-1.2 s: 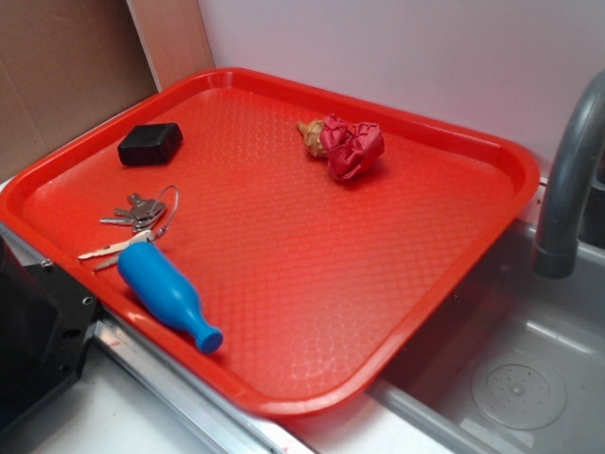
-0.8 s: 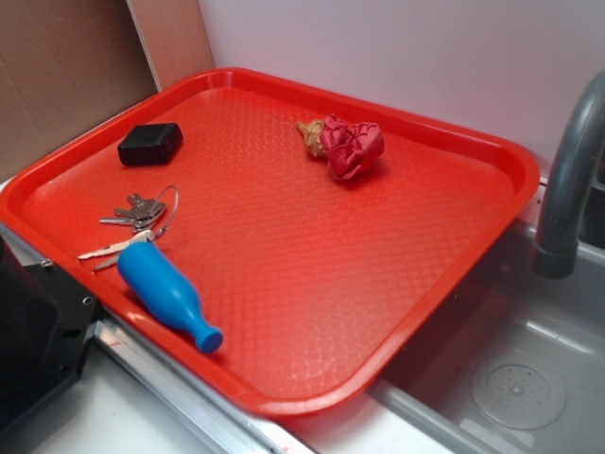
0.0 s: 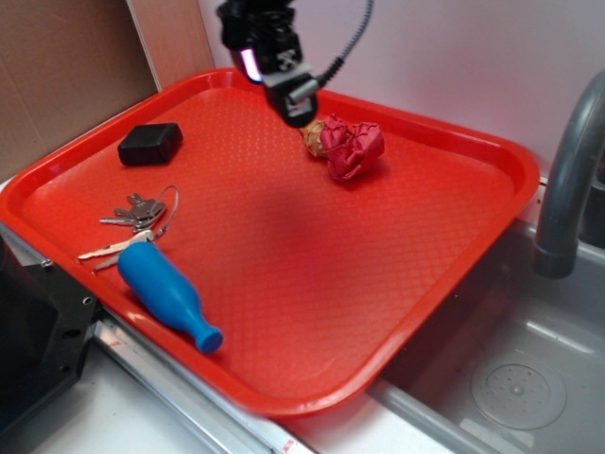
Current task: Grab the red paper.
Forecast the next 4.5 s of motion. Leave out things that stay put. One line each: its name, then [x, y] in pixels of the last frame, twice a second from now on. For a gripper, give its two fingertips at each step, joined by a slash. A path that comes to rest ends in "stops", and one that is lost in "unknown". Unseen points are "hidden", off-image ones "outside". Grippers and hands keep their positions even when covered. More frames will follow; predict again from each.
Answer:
crumpled red paper: [353, 149] [353, 151] [356, 154] [290, 174] [215, 192] [203, 191] [203, 191] [200, 191] [186, 190] [179, 197]
tan seashell: [317, 138] [317, 138] [311, 137] [305, 136] stops
robot's right gripper: [268, 90]/[299, 122] [330, 117]/[357, 157] [369, 152]/[387, 186] [304, 122]/[320, 145] [192, 41]/[204, 49] [137, 34]/[153, 40] [154, 113]/[178, 139] [204, 170]/[224, 205] [187, 190]/[205, 231] [185, 211]/[202, 245]

